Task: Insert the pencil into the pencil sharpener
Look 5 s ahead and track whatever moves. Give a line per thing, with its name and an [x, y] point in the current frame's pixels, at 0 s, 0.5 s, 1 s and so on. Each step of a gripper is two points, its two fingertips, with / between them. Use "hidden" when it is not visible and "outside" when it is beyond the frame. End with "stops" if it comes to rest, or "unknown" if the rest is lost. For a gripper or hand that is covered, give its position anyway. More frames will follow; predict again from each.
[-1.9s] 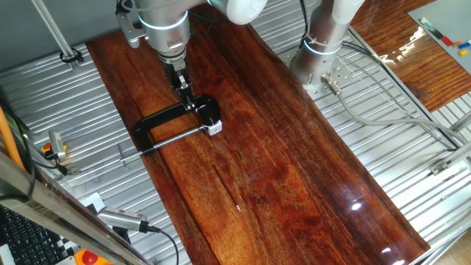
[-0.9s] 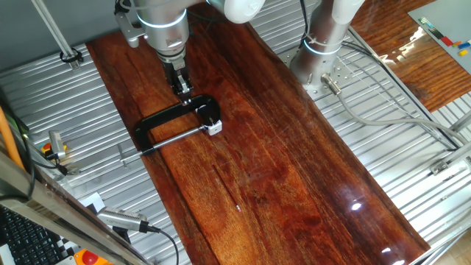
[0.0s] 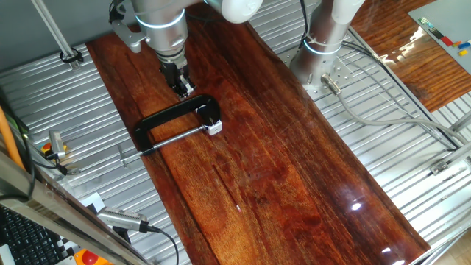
gripper: [182, 97]/[182, 97] [182, 97]/[182, 97] [184, 104]/[184, 104] [192, 134]/[192, 134] [195, 142]/[195, 142] [197, 146]/[194, 146] [216, 162]/[203, 162] [218, 163]/[205, 164] [223, 167]/[206, 170] [237, 182]/[218, 185] [237, 181]/[218, 185]

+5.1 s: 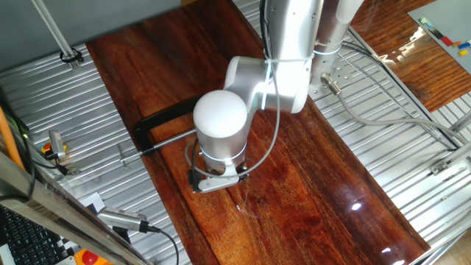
gripper: [237, 180]/[218, 186] [236, 176]/[218, 184] [237, 177]/[219, 183] [238, 178]/[220, 185] [239, 185]/[222, 192] [238, 187]/[221, 194] [240, 187]/[223, 193] [239, 188]/[225, 194] [239, 189]/[227, 194] stops

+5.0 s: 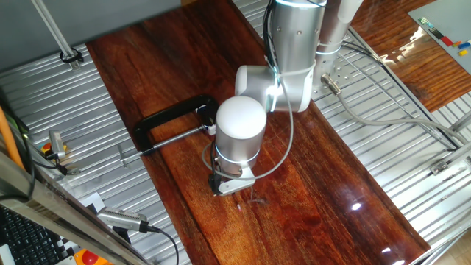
red pencil: [229, 186] [228, 186] [229, 183] [231, 181] [231, 181] [231, 181] [233, 182] [235, 178] [237, 168] stops
gripper: [235, 190]/[230, 192] [233, 191]/[232, 191] [235, 188]/[233, 188] [236, 185]/[234, 185] [236, 185]/[234, 186] [236, 186]/[234, 186] [236, 185]/[234, 186] [242, 183]/[241, 184] [241, 170]/[239, 171] stops

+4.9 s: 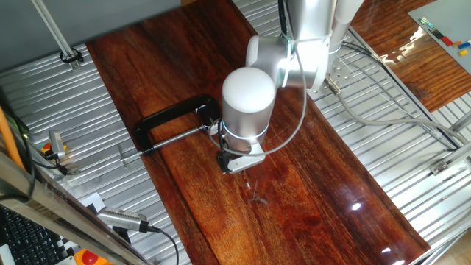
red pencil: [237, 165] [237, 165] [235, 164] [235, 163] [235, 160] [234, 156] [235, 158] [236, 157] [235, 155] [234, 153] [233, 150]
gripper: [242, 169]/[240, 170] [241, 169]/[240, 170] [240, 168]/[239, 169] [238, 167]/[237, 168] [238, 165]/[236, 166] [237, 161]/[235, 162] [240, 162]/[238, 163] [240, 161]/[238, 162] [238, 159]/[237, 160] [237, 157]/[236, 157] [236, 153]/[235, 154]

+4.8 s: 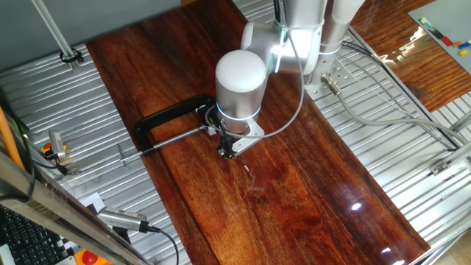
red pencil: [233, 151] [232, 149] [231, 146] [229, 144] [229, 142] [228, 141] [227, 139] [226, 138] stops
gripper: [237, 155]/[235, 156] [236, 152]/[234, 153] [234, 149]/[233, 150] [233, 148]/[231, 149] [232, 146]/[231, 147] [231, 145]/[230, 146] [229, 142]/[228, 143] [228, 141]/[227, 142] stops

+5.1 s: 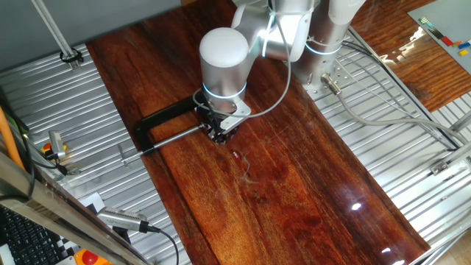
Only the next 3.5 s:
gripper: [227, 139]/[225, 141] [231, 137]/[222, 144] [237, 140]/[222, 149] [235, 144]/[225, 147] [228, 144]/[228, 144] [208, 124]/[208, 124] [202, 121]/[202, 121] [201, 115]/[201, 115]

